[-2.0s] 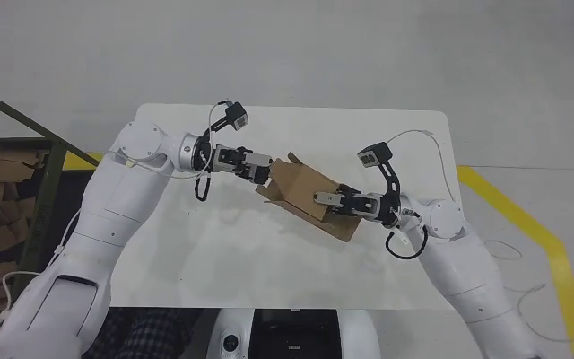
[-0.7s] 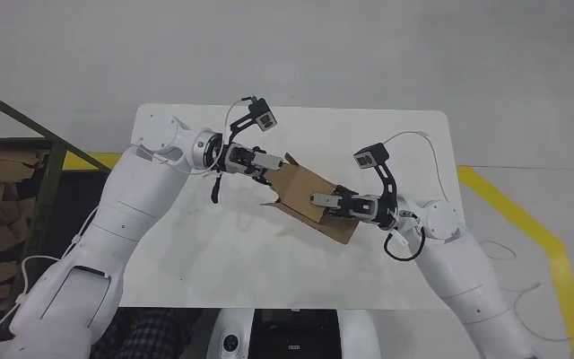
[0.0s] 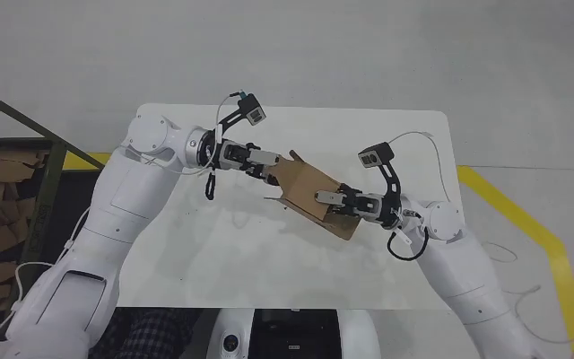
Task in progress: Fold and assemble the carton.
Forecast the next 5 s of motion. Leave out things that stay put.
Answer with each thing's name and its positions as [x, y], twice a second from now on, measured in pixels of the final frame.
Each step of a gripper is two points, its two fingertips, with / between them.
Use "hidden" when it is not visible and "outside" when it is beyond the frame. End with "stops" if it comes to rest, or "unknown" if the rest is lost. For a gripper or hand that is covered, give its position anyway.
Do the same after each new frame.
brown cardboard carton: [311, 195] [333, 177] [317, 190] [302, 203] [302, 203] [310, 197] [311, 197] [306, 211] [303, 221] [302, 230] [304, 220]
robot's left gripper: [287, 174]/[277, 160] [278, 177]/[267, 162] [281, 179]/[269, 164] [279, 187]/[265, 175] [277, 190]/[263, 178] [271, 180]/[259, 165] [270, 177]/[259, 161] [278, 158]/[269, 137] [273, 153]/[262, 132] [269, 160]/[255, 136] [281, 179]/[265, 152]
robot's right gripper: [315, 196]/[315, 196] [333, 174]/[333, 174] [315, 187]/[315, 187] [300, 201]/[300, 201] [300, 201]/[300, 202] [308, 194]/[307, 194] [308, 193]/[308, 194] [299, 222]/[299, 222] [303, 216]/[303, 216] [303, 231]/[303, 231] [302, 218]/[302, 218]

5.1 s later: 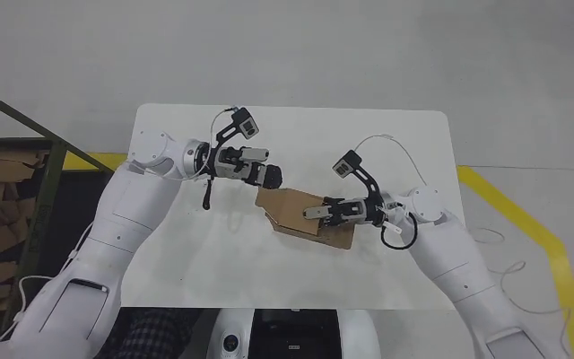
brown cardboard carton: [304, 218] [309, 214] [310, 211] [317, 205] [310, 211] [308, 214] [309, 220] [311, 222] [312, 223] [314, 222] [317, 221]
robot's left gripper: [282, 181]/[266, 154] [291, 192]/[280, 165] [288, 184]/[275, 158] [271, 186]/[255, 160] [282, 194]/[266, 167] [287, 201]/[270, 171] [290, 208]/[276, 178] [274, 198]/[270, 179] [272, 208]/[280, 200] [271, 212]/[282, 203] [276, 216]/[287, 207]
robot's right gripper: [304, 214]/[303, 214] [306, 209]/[305, 209] [308, 208]/[308, 208] [316, 201]/[316, 201] [308, 208]/[307, 209] [305, 216]/[305, 216] [309, 217]/[309, 217] [310, 220]/[310, 221] [311, 219]/[310, 219] [312, 219]/[312, 219] [316, 215]/[316, 215]

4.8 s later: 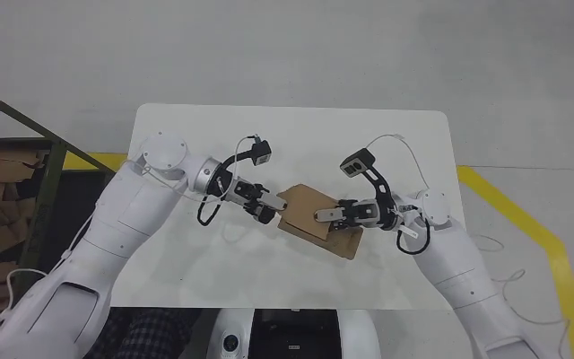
brown cardboard carton: [317, 221] [316, 222] [315, 224] [314, 226] [316, 230] [316, 237] [320, 235] [322, 230] [322, 219] [323, 207] [320, 208]
robot's left gripper: [274, 215]/[285, 206] [277, 216]/[288, 206] [280, 219]/[292, 210] [282, 220]/[295, 213] [282, 215]/[294, 208] [278, 187]/[285, 183] [274, 160]/[277, 175] [271, 154]/[273, 174] [265, 151]/[263, 197] [271, 163]/[273, 223] [271, 157]/[276, 219]
robot's right gripper: [314, 217]/[314, 217] [318, 217]/[317, 217] [314, 222]/[314, 222] [313, 222]/[313, 222] [315, 221]/[314, 221] [309, 240]/[309, 241] [313, 234]/[313, 234] [315, 228]/[314, 228] [311, 212]/[311, 212] [312, 202]/[311, 202] [311, 200]/[311, 200]

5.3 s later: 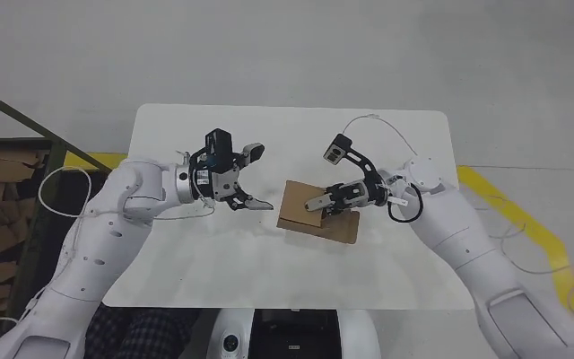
brown cardboard carton: [316, 212] [309, 206] [314, 191] [309, 191] [304, 191] [302, 192] [299, 191] [292, 187] [287, 182] [289, 184] [294, 190]
robot's left gripper: [264, 148]/[272, 211] [276, 165]/[279, 229] [272, 169]/[274, 232] [277, 168]/[281, 229] [280, 165]/[285, 227] [284, 172]/[289, 217] [283, 172]/[288, 213] [269, 166]/[277, 205] [267, 164]/[276, 204] [270, 166]/[277, 208] [273, 169]/[279, 207]
robot's right gripper: [306, 207]/[306, 207] [296, 202]/[296, 203] [302, 189]/[301, 190] [296, 186]/[296, 186] [290, 189]/[290, 190] [289, 189]/[288, 189] [297, 179]/[291, 187] [336, 176]/[321, 184] [311, 203]/[310, 204] [304, 195]/[304, 195] [295, 190]/[295, 190]

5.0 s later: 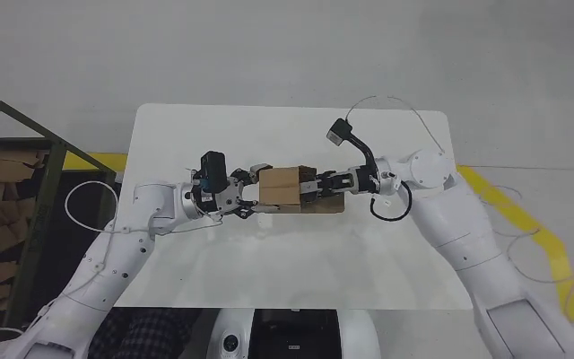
robot's right gripper: [295, 190]/[295, 190] [324, 158]/[324, 159] [303, 177]/[303, 177] [316, 168]/[316, 168] [333, 188]/[333, 188] [312, 191]/[312, 191] [308, 189]/[308, 189] [313, 189]/[312, 191] [312, 191]/[311, 193] [307, 195]/[307, 197] [307, 195]/[308, 196]

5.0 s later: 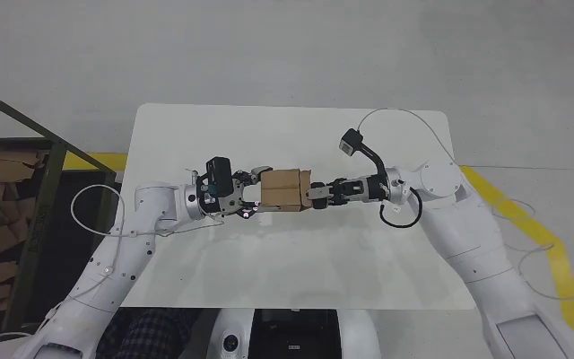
brown cardboard carton: [285, 190] [285, 191] [285, 191] [285, 190] [283, 190] [282, 189] [282, 189] [280, 194] [277, 201] stops
robot's left gripper: [274, 171]/[280, 207] [275, 171]/[281, 208] [276, 172]/[282, 209] [274, 170]/[281, 207] [274, 170]/[281, 206] [274, 170]/[281, 206] [274, 170]/[281, 206] [271, 173]/[278, 206] [269, 184]/[276, 213] [262, 175]/[272, 224] [240, 150]/[257, 201]
robot's right gripper: [307, 195]/[308, 196] [303, 195]/[304, 196] [301, 192]/[301, 193] [306, 193]/[306, 193] [301, 194]/[301, 194] [303, 190]/[304, 191] [301, 196]/[301, 196] [312, 189]/[312, 189] [309, 202]/[309, 202] [311, 197]/[311, 197] [339, 161]/[339, 161]

